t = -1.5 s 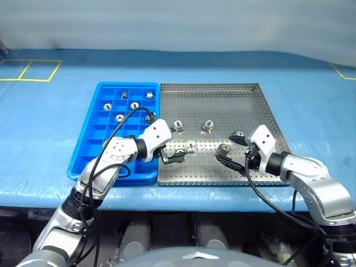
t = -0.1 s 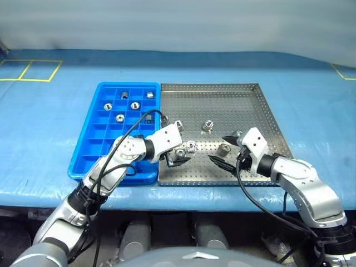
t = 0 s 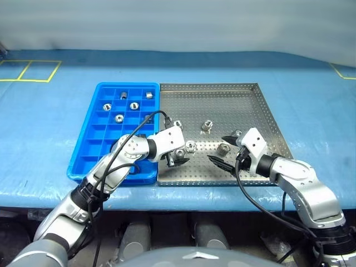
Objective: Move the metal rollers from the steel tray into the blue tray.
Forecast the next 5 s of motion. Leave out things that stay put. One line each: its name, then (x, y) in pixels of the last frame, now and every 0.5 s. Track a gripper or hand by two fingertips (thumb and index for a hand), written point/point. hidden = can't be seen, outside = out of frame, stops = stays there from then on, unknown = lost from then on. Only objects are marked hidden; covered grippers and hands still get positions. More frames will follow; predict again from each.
shiny metal roller: (190, 147) (189, 144) (188, 141) (191, 137) (199, 136) (206, 128) (212, 123) (212, 121) (215, 119) (220, 110) (226, 98)
shiny metal roller: (180, 154) (179, 151) (178, 148) (180, 143) (187, 142) (193, 136) (200, 131) (201, 130) (203, 130) (206, 121) (209, 108)
left gripper: (178, 139)/(190, 159) (180, 138)/(190, 154) (183, 138)/(190, 148) (188, 135)/(194, 142) (195, 136)/(197, 145) (202, 129)/(201, 140) (206, 123)/(207, 136) (206, 122)/(208, 134) (205, 119)/(207, 129) (199, 113)/(205, 125) (192, 107)/(204, 121)
right gripper: (221, 138)/(207, 156) (221, 137)/(206, 155) (221, 136)/(206, 154) (218, 132)/(203, 149) (212, 119)/(196, 136) (208, 117)/(196, 131) (208, 115)/(200, 123) (212, 115)/(205, 117) (215, 112)/(206, 117) (220, 104)/(211, 107) (227, 92)/(218, 93)

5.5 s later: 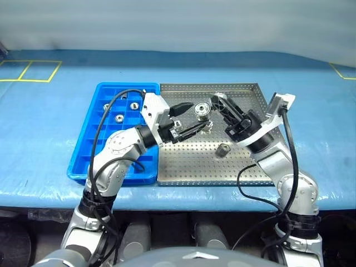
shiny metal roller: (220, 100) (215, 104) (214, 105) (223, 103) (216, 122) (210, 130) (209, 130) (208, 131) (190, 130) (174, 133) (167, 137)
shiny metal roller: (202, 111) (198, 114) (197, 113) (190, 124) hidden hidden hidden hidden (103, 130) hidden hidden
shiny metal roller: (177, 126) (177, 126) (177, 126) hidden (179, 126) (182, 126) (185, 126) (185, 126) (183, 126) hidden hidden
left gripper: (194, 103)/(209, 121) (197, 101)/(212, 117) (200, 105)/(210, 116) (195, 118)/(202, 126) (142, 113)/(150, 119) (108, 118)/(120, 122) (101, 125)/(113, 127) (92, 121)/(122, 125) (116, 110)/(150, 117) (116, 116)/(150, 125) (110, 121)/(144, 130)
right gripper: (219, 94)/(211, 97) (214, 98)/(206, 100) (213, 98)/(205, 101) (224, 95)/(211, 102) (216, 112)/(205, 120) (208, 121)/(199, 129) (206, 122)/(197, 130) (206, 122)/(196, 130) (188, 122)/(179, 131) (171, 125)/(163, 134) (166, 128)/(157, 138)

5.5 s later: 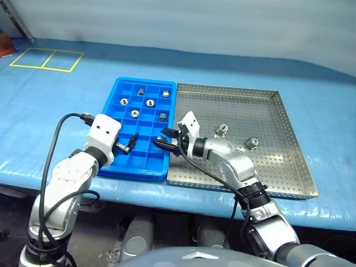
shiny metal roller: (161, 141) (155, 148) (150, 147) hidden hidden hidden hidden hidden hidden hidden hidden
shiny metal roller: hidden hidden (100, 131) (92, 135) stops
shiny metal roller: hidden hidden (182, 126) hidden hidden hidden (194, 147) (193, 147) (194, 147) (194, 146) (190, 138)
shiny metal roller: (236, 154) hidden (226, 151) (220, 148) stops
left gripper: (105, 126)/(138, 134) (126, 117)/(156, 128) (179, 103)/(196, 119) (175, 117)/(187, 132) (175, 118)/(186, 132) (175, 118)/(185, 132) (175, 118)/(186, 131) (180, 124)/(191, 137) (186, 132)/(196, 144) (193, 140)/(201, 150) (190, 131)/(198, 141)
right gripper: (160, 131)/(152, 141) (178, 122)/(169, 130) (220, 127)/(208, 137) (221, 131)/(207, 140) (218, 129)/(205, 137) (217, 129)/(204, 137) (216, 129)/(204, 139) (216, 130)/(204, 140) (217, 131)/(204, 140) (217, 132)/(205, 140) (215, 133)/(202, 142)
white-gloved human hand: outside outside outside (204, 104)/(199, 102) (177, 123)/(171, 121) (181, 123)/(174, 121) (199, 140)/(191, 137) outside outside outside outside

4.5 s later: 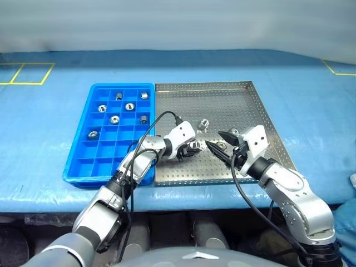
shiny metal roller: hidden hidden hidden (159, 146) (161, 146) (160, 146) (155, 147) hidden (135, 151) stops
shiny metal roller: (93, 135) (93, 135) (99, 132) (113, 126) (116, 125) (115, 125) (107, 128) (88, 137) (83, 140) stops
shiny metal roller: (194, 146) (190, 138) (164, 131) (113, 141) (103, 151) hidden (98, 161) (83, 170) (79, 173) stops
shiny metal roller: (220, 148) (220, 148) (225, 150) (235, 155) (238, 156) (237, 156) (230, 154) (216, 147) (218, 147) (228, 150) (238, 152)
left gripper: (193, 140)/(201, 150) (190, 131)/(198, 141) (163, 124)/(173, 132) (106, 137)/(121, 141) (96, 147)/(111, 152) (97, 139)/(128, 146) (171, 118)/(192, 134) (203, 126)/(219, 142) (205, 131)/(220, 148) (201, 134)/(216, 152) (198, 137)/(212, 155)
right gripper: (217, 132)/(205, 140) (215, 133)/(202, 142) (201, 137)/(190, 148) (179, 147)/(173, 160) (179, 145)/(172, 158) (183, 143)/(176, 155) (212, 142)/(202, 153) (235, 150)/(221, 159) (236, 151)/(223, 161) (233, 151)/(220, 160) (230, 151)/(217, 160)
white-gloved human hand: outside outside outside outside outside outside outside (306, 149)/(303, 145) (258, 127)/(255, 126) (274, 142)/(270, 140) (290, 157)/(286, 154)

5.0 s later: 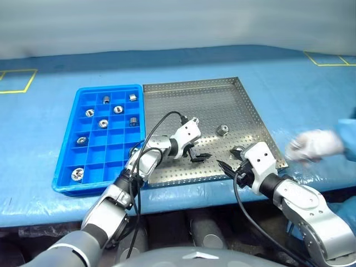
shiny metal roller: (133, 152) (127, 155) (118, 159) (109, 163) (107, 165) (108, 164) (125, 157) (141, 151) (154, 146) stops
shiny metal roller: (82, 141) (73, 146) (61, 155) (49, 163) (46, 165) (48, 164) (69, 151) (89, 139) (106, 129) stops
shiny metal roller: (77, 174) (70, 181) (60, 191) (51, 201) (48, 203) (50, 201) hidden hidden hidden hidden hidden
shiny metal roller: (238, 152) (231, 149) (222, 145) (214, 141) (212, 143) (212, 141) hidden hidden hidden hidden hidden
left gripper: (198, 137)/(212, 155) (203, 136)/(216, 154) (209, 136)/(222, 155) (214, 136)/(226, 154) (212, 137)/(222, 149) (212, 135)/(222, 145) (181, 134)/(191, 142) (149, 133)/(160, 140) (123, 132)/(135, 139) (109, 121)/(135, 141) (121, 116)/(152, 133)
right gripper: (230, 151)/(217, 160) (239, 154)/(225, 163) (250, 158)/(235, 167) (259, 162)/(243, 170) (255, 160)/(239, 169) (248, 156)/(233, 165) (231, 150)/(218, 159) (213, 143)/(203, 154) (199, 137)/(191, 149) (202, 139)/(193, 150) (207, 137)/(197, 147)
white-gloved human hand: (290, 157)/(286, 154) (327, 171)/(328, 167) (328, 162)/(335, 160) (327, 154)/(340, 152) (324, 151)/(337, 150) (326, 153)/(339, 152) (306, 144)/(313, 141) (287, 135)/(287, 131) (228, 111)/(224, 107) (155, 150)/(149, 144) (184, 131)/(179, 126)

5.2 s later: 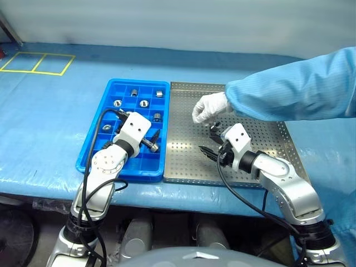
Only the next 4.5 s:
shiny metal roller: (154, 147) (151, 145) (149, 146) (148, 146) (148, 146) (147, 146) (147, 146) (147, 146) (151, 145) (158, 144)
shiny metal roller: (107, 127) (104, 129) (102, 130) (101, 130) (101, 130) (101, 130) (101, 130) (101, 130) (107, 128) (119, 123)
shiny metal roller: hidden hidden hidden hidden (162, 120) (202, 145) (204, 146) (201, 136) (177, 125) (142, 128)
left gripper: (127, 114)/(160, 130) (137, 115)/(169, 130) (142, 117)/(173, 132) (144, 118)/(175, 133) (144, 118)/(174, 132) (148, 117)/(176, 133) (150, 118)/(177, 136) (137, 123)/(167, 138) (110, 132)/(142, 143) (82, 143)/(118, 151)
right gripper: (209, 136)/(199, 146) (214, 134)/(204, 143) (219, 133)/(207, 141) (221, 132)/(209, 140) (221, 131)/(208, 139) (218, 132)/(205, 140) (212, 137)/(199, 144) (205, 131)/(193, 138) (181, 120)/(169, 128) (146, 122)/(135, 133)
white-gloved human hand: (197, 122)/(194, 118) (160, 130)/(155, 128) (134, 137)/(125, 137) (124, 126)/(116, 127) (166, 121)/(159, 119) (273, 154)/(268, 148) (348, 178)/(343, 168) outside outside outside

